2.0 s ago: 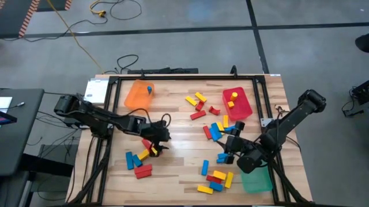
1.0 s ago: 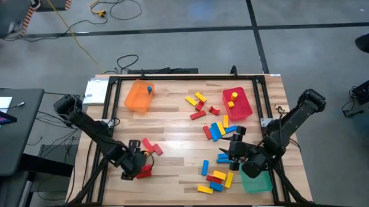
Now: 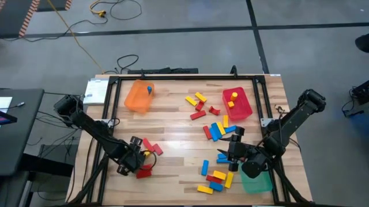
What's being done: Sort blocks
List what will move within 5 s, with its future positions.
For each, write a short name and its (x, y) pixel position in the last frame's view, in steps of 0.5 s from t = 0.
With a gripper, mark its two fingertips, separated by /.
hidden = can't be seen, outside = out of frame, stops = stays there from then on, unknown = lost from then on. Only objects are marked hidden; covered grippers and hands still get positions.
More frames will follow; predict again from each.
blue block: hidden hidden hidden (152, 159) (162, 154) (175, 148) (183, 146) (187, 147) (186, 143) (186, 140) (185, 138)
robot's left gripper: (137, 153)/(134, 161) (137, 154)/(134, 160) (142, 158)/(140, 163) (146, 157)/(144, 162) (167, 145)/(166, 150) (179, 142)/(179, 148) (183, 143)/(182, 149) (187, 144)/(186, 151) (187, 144)/(186, 151) (181, 137)/(179, 150) (183, 132)/(182, 145)
robot's right gripper: (217, 149)/(219, 139) (218, 150)/(220, 140) (218, 150)/(220, 140) (215, 154)/(216, 144) (193, 154)/(195, 144) (184, 148)/(185, 138) (182, 148)/(183, 138) (181, 148)/(182, 138) (182, 148)/(182, 141) (181, 144)/(182, 137) (180, 142)/(181, 135)

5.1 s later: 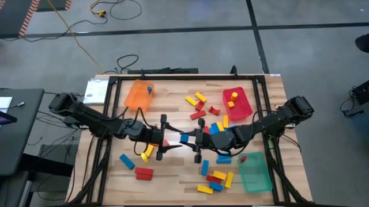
blue block: (184, 138) (184, 139) (184, 139) (174, 128) (164, 117) (155, 104) (148, 90) (147, 88) (144, 87) (137, 86) (138, 90)
robot's left gripper: (184, 133)/(183, 146) (189, 134)/(187, 147) (188, 136)/(187, 144) (188, 140)/(187, 146) (178, 130)/(177, 137) (156, 99)/(158, 104) (148, 88)/(152, 91) (148, 84)/(152, 87) (144, 82)/(148, 84) (136, 83)/(140, 84) (138, 86)/(142, 87)
robot's right gripper: (180, 142)/(180, 135) (180, 142)/(181, 136) (180, 142)/(181, 136) (181, 144)/(182, 136) (194, 140)/(196, 130) (212, 143)/(215, 133) (215, 147)/(218, 137) stops

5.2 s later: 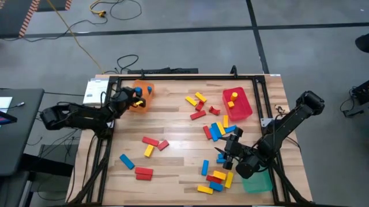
blue block: (138, 91) (143, 96) stops
red arch block: (214, 110) (214, 110) (214, 110) (214, 110) (214, 110) (214, 110) (214, 110) hidden hidden hidden (238, 150)
robot's left gripper: (138, 88)/(142, 90) (139, 89)/(145, 92) (142, 88)/(148, 91) (150, 98)/(154, 104) (160, 125)/(160, 134) (166, 142)/(165, 151) (173, 147)/(172, 156) stops
robot's right gripper: (214, 147)/(218, 137) (214, 147)/(218, 138) (216, 152)/(219, 142) (212, 152)/(215, 143) (205, 131)/(206, 123) (215, 114)/(218, 106) (209, 110)/(212, 103) (209, 114)/(212, 107) (208, 112)/(210, 109) (216, 129)/(217, 125) (233, 154)/(233, 149)

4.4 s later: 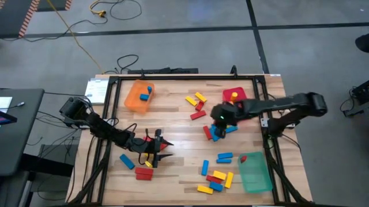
red arch block: hidden (238, 150) (250, 165) hidden hidden hidden (251, 178) (251, 178) hidden hidden hidden
robot's left gripper: (174, 146)/(173, 155) (174, 146)/(173, 155) (174, 146)/(173, 155) (174, 146)/(173, 155) (174, 146)/(173, 155) (174, 148)/(173, 157) (172, 147)/(171, 156) (164, 147)/(162, 156) (154, 147)/(155, 155) (145, 148)/(148, 155) (150, 152)/(153, 159)
robot's right gripper: (213, 125)/(215, 120) (229, 149)/(230, 144) (248, 170)/(248, 165) (253, 178)/(253, 172) (251, 180)/(252, 174) (251, 181)/(252, 174) (251, 181)/(252, 172) (244, 179)/(245, 169) (231, 176)/(231, 166) (224, 171)/(224, 161) (223, 171)/(222, 160)

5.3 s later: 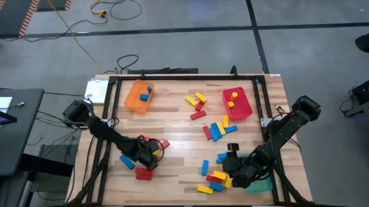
yellow block: (155, 151) (166, 148) (173, 148) (175, 143) (175, 143) (175, 144) (175, 144) (175, 144) (176, 144) (177, 144) (181, 142)
short red block: (164, 145) (174, 144) (177, 141) (179, 140) (180, 140) stops
robot's left gripper: (151, 150)/(155, 156) (160, 147)/(163, 154) (169, 145)/(171, 152) (172, 137)/(174, 144) (173, 129)/(175, 135) (175, 140)/(172, 147) (174, 137)/(170, 144) (178, 136)/(174, 143) (178, 141)/(174, 146) (177, 143)/(174, 146) (181, 139)/(179, 143)
robot's right gripper: (223, 170)/(222, 160) (222, 170)/(221, 160) (221, 171)/(220, 161) (219, 171)/(218, 160) (214, 169)/(213, 159) (210, 173)/(209, 163) (203, 167)/(202, 157) (199, 164)/(198, 153) (200, 164)/(199, 154) (200, 164)/(199, 154) (195, 157)/(196, 148)

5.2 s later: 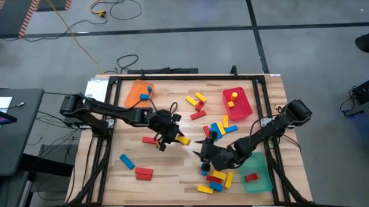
yellow block: (183, 140) (186, 139) (186, 138) (196, 131) hidden hidden hidden hidden hidden hidden hidden
robot's left gripper: (184, 137)/(182, 142) (187, 136)/(185, 141) (187, 135)/(185, 140) (183, 126)/(180, 136) (164, 129)/(161, 138) (157, 137)/(155, 146) (150, 141)/(148, 150) (145, 139)/(144, 147) (147, 137)/(146, 145) (150, 140)/(149, 144) (152, 140)/(150, 146)
robot's right gripper: (193, 151)/(195, 142) (188, 144)/(191, 135) (187, 140)/(189, 135) (193, 135)/(195, 129) (222, 114)/(225, 109) (236, 109)/(239, 105) (237, 111)/(240, 107) (237, 110)/(240, 107) (240, 114)/(243, 111) (237, 115)/(240, 110) (238, 117)/(241, 111)

